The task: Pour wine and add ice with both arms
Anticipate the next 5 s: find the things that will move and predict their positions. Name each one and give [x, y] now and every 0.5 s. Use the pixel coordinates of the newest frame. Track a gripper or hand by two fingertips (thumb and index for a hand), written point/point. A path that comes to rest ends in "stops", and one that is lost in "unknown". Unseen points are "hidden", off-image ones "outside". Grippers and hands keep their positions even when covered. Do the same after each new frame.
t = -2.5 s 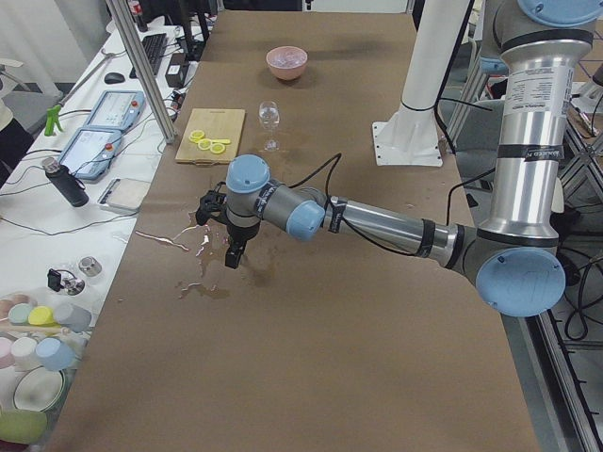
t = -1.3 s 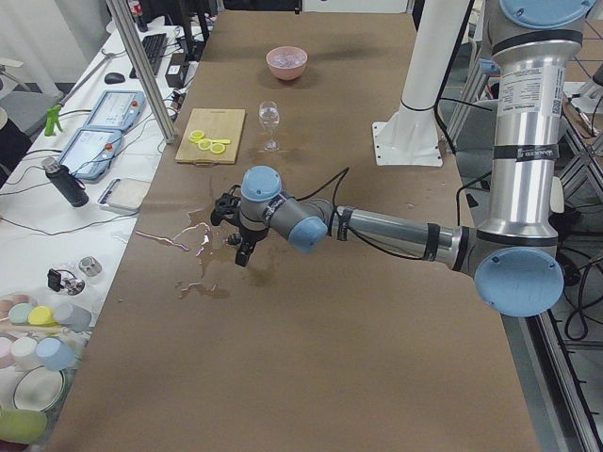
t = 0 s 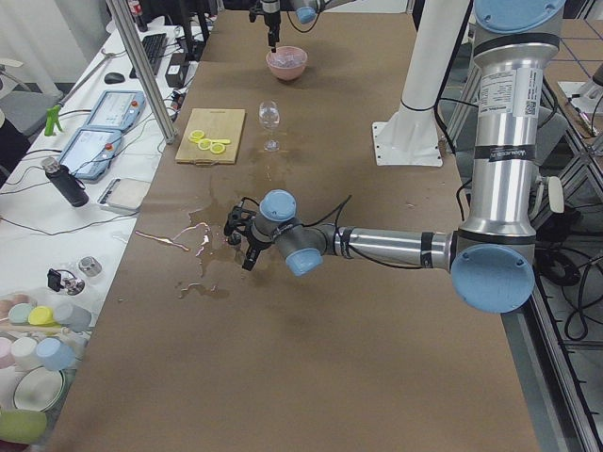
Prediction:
robot's right gripper: [275, 55]/[278, 45] [280, 62]/[283, 52] [282, 65]/[285, 56] [282, 67]/[285, 58] [281, 67]/[284, 59] [282, 65]/[283, 60] [281, 65]/[283, 60] [279, 63]/[282, 58] stops

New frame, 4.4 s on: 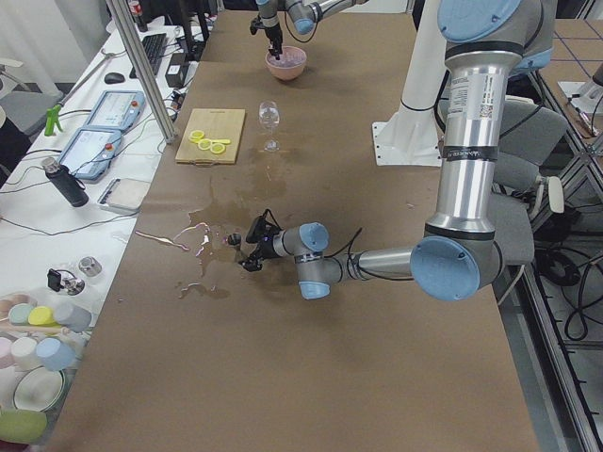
robot's left gripper: [241, 263]/[250, 243] [239, 261]/[248, 241] [237, 259]/[246, 241] [235, 260]/[245, 242] [234, 259]/[244, 242] [232, 259]/[240, 244] [230, 255]/[237, 242] [230, 254]/[236, 243] [229, 256]/[235, 245] stops

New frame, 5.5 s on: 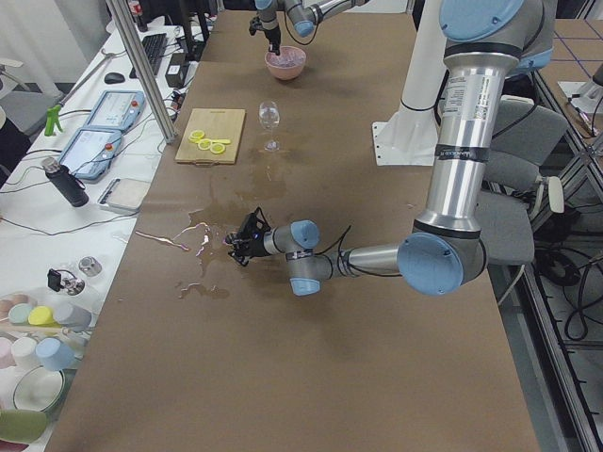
steel jigger: [235, 247] [226, 233] [217, 219] [216, 199] [225, 173] [238, 151] [251, 137] [254, 126] [255, 119] stops
clear ice cube: [286, 60] [286, 60] [286, 60] [286, 60] [286, 61] [287, 62] [287, 62] [286, 61] [284, 58] [279, 49] [275, 42]
robot's left gripper: [230, 254]/[232, 249] [229, 251]/[231, 246] [216, 232]/[218, 227] [204, 204]/[207, 200] [212, 176]/[215, 172] [237, 159]/[240, 155] [249, 141]/[252, 137] [252, 131]/[255, 127] [249, 124]/[252, 122] [248, 121]/[251, 119] [246, 120]/[250, 120]
robot's right gripper: [279, 57]/[279, 57] [278, 58]/[280, 53] [280, 64]/[283, 53] [285, 66]/[288, 56] [287, 66]/[290, 58] [289, 65]/[290, 60] [289, 66]/[291, 60] [289, 65]/[290, 61] [286, 61]/[287, 57] [280, 51]/[281, 48] [274, 43]/[275, 40]

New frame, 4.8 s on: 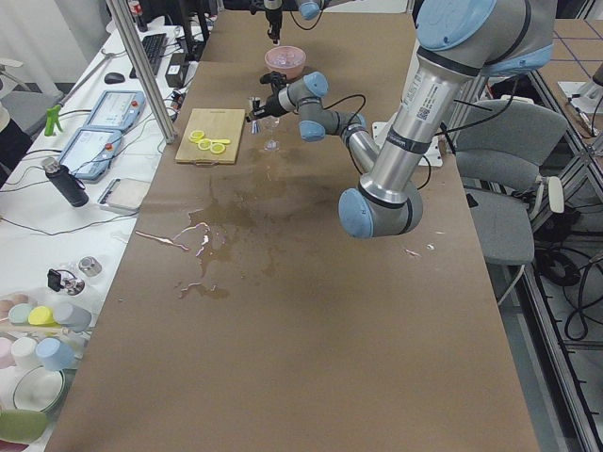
steel jigger: [254, 115] [254, 113] [254, 111] [253, 109] [253, 110] [253, 110] [253, 110] [253, 110] [253, 108] [254, 101] [254, 95]
clear ice cube: [276, 43] [274, 40] [271, 37] [269, 35] [269, 33] [268, 32] [267, 32] [266, 33] [265, 36] [264, 42] [264, 47]
robot's left gripper: [247, 121]/[251, 120] [246, 119]/[250, 119] [246, 115]/[250, 117] [246, 115]/[250, 117] [248, 115]/[252, 117] [247, 114]/[251, 117] [246, 113]/[249, 117] [245, 111]/[248, 115] [246, 109]/[249, 114] [247, 103]/[249, 108] [248, 97]/[250, 102]
robot's right gripper: [276, 46]/[278, 42] [271, 40]/[272, 37] [270, 38]/[272, 35] [269, 37]/[271, 34] [269, 36]/[271, 34] [268, 34]/[270, 32] [267, 33]/[269, 31] [265, 33]/[266, 31] [264, 37]/[266, 34] [264, 40]/[266, 38] [264, 48]/[265, 45]

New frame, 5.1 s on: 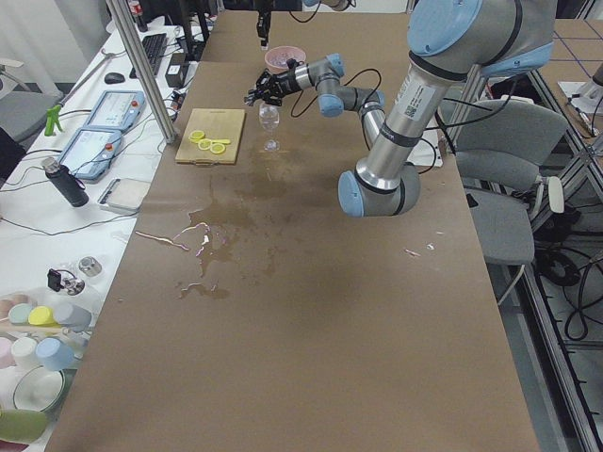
steel jigger: [254, 94] [255, 106] [255, 117] [250, 137] [244, 157] [238, 181] [234, 203] [229, 224] [227, 235] [227, 241] [227, 247]
clear ice cube: [264, 48] [261, 56] [259, 63] [262, 77] [265, 90] [266, 98] [266, 101] [265, 103] [266, 108] [268, 115] [269, 121]
robot's left gripper: [248, 94]/[251, 100] [251, 98]/[254, 102] [247, 123]/[251, 125] [244, 148]/[249, 148] [239, 166]/[243, 165] [231, 189]/[235, 186] [221, 212]/[225, 208] [221, 234]/[224, 229] [222, 243]/[225, 238] [222, 250]/[224, 245] [222, 255]/[225, 249]
robot's right gripper: [263, 49]/[265, 47] [262, 58]/[263, 55] [259, 66]/[260, 63] [261, 80]/[262, 76] [266, 95]/[266, 91] [266, 99]/[266, 96] [263, 102]/[263, 99] [263, 105]/[264, 101] [263, 106]/[264, 97] [253, 88]/[255, 75] [253, 46]/[255, 37]

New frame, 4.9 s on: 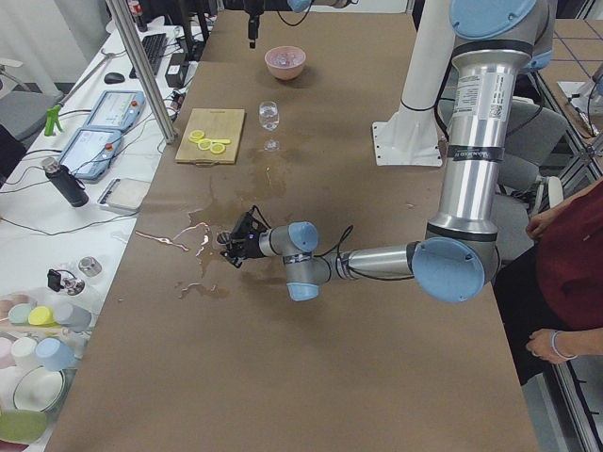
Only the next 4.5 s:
steel jigger: [227, 247] [227, 250] [227, 253] [227, 255] [228, 257] stops
hand on the left: [530, 336]/[527, 347] [518, 307]/[514, 315] [505, 277]/[501, 283] [498, 260]/[495, 266] [498, 257]/[496, 265] [499, 255]/[498, 264] [501, 254]/[499, 264] [503, 253]/[499, 264] outside outside
hand on the right: [533, 235]/[528, 234] [528, 222]/[523, 222] [523, 209]/[518, 210] [519, 203]/[514, 204] [516, 203]/[512, 205] [515, 203]/[511, 205] [516, 204]/[512, 206] [516, 204]/[513, 206] outside outside
robot's left gripper: [222, 254]/[225, 249] [221, 258]/[224, 252] [220, 259]/[223, 253] [219, 261]/[223, 253] [219, 261]/[223, 252] [218, 263]/[224, 251] [218, 265]/[229, 244] [223, 261]/[235, 238] [214, 268]/[224, 239] [206, 272]/[219, 240]
robot's right gripper: [252, 52]/[255, 43] [260, 17]/[261, 9] [283, 9]/[285, 1] [296, 7]/outside [297, 6]/outside [297, 5]/outside [297, 6]/outside stops

